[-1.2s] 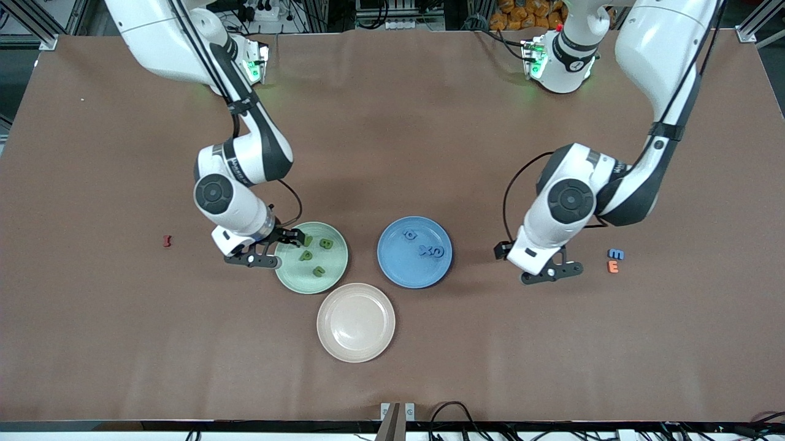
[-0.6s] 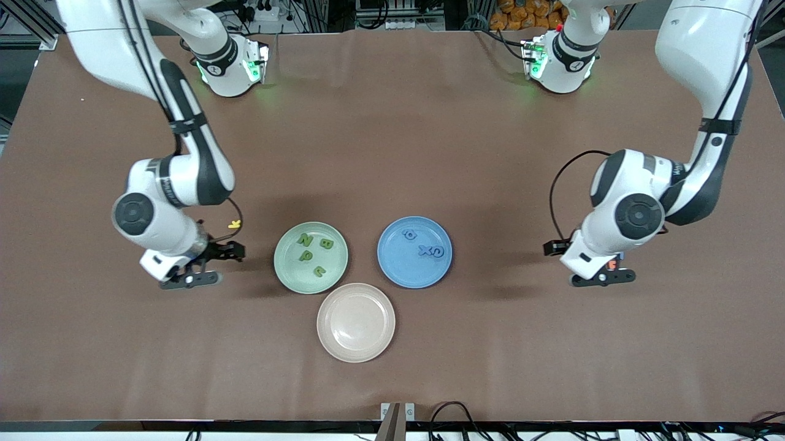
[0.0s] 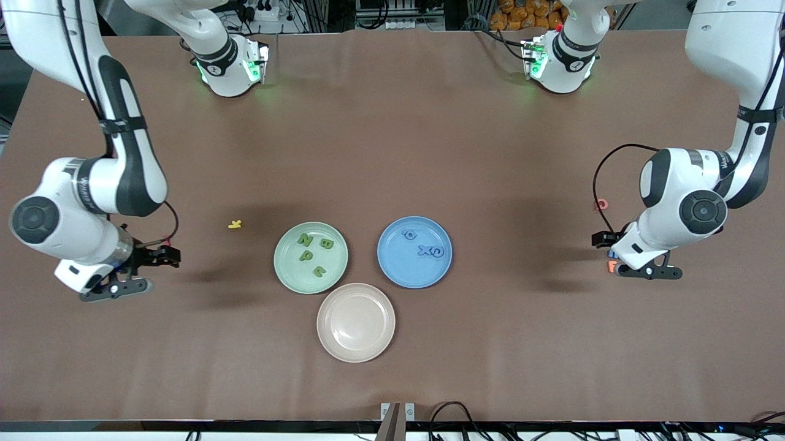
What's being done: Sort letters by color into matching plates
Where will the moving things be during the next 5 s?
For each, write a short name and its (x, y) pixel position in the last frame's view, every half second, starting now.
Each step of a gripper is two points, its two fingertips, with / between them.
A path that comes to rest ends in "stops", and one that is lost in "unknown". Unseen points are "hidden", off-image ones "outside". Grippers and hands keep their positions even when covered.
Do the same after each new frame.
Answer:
blue letter E: (616, 255) (616, 255) (616, 255) (616, 255) (616, 255) (616, 255) (608, 256) (591, 257) (575, 258) hidden hidden
robot's left gripper: (599, 246)/(636, 247) (615, 243)/(649, 248) (608, 248)/(641, 254) (604, 249)/(636, 255) (602, 249)/(633, 255) (610, 253)/(629, 256) (613, 254)/(626, 257) (600, 261)/(614, 263) (565, 257)/(579, 258) (521, 249)/(536, 248) (475, 242)/(489, 239)
robot's right gripper: (139, 271)/(177, 264) (97, 249)/(139, 244) (58, 201)/(105, 200) (31, 159)/(83, 156) (52, 175)/(101, 174) (53, 175)/(102, 174) (52, 174)/(101, 174) (48, 173)/(97, 175) stops

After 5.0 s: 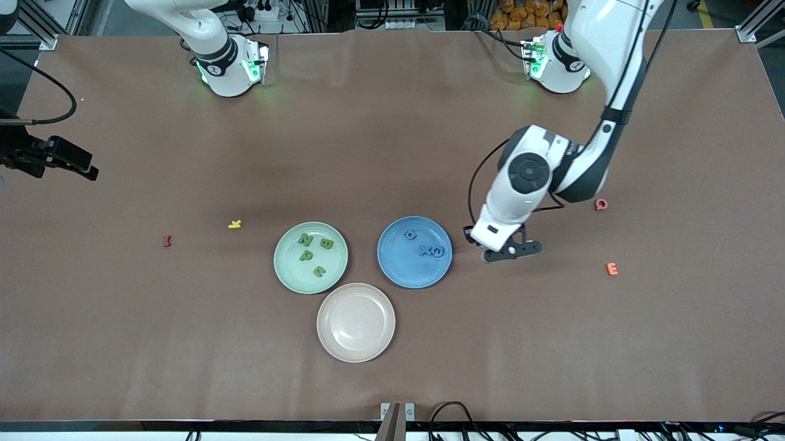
robot's left gripper: (477, 243)/(491, 240) (433, 240)/(446, 237) (397, 240)/(416, 235) (416, 253)/(448, 244) (470, 259)/(504, 251) (520, 247)/(556, 242) (570, 219)/(607, 217) (621, 198)/(662, 196) (659, 170)/(711, 169) (655, 155)/(708, 155) (660, 150)/(714, 150)

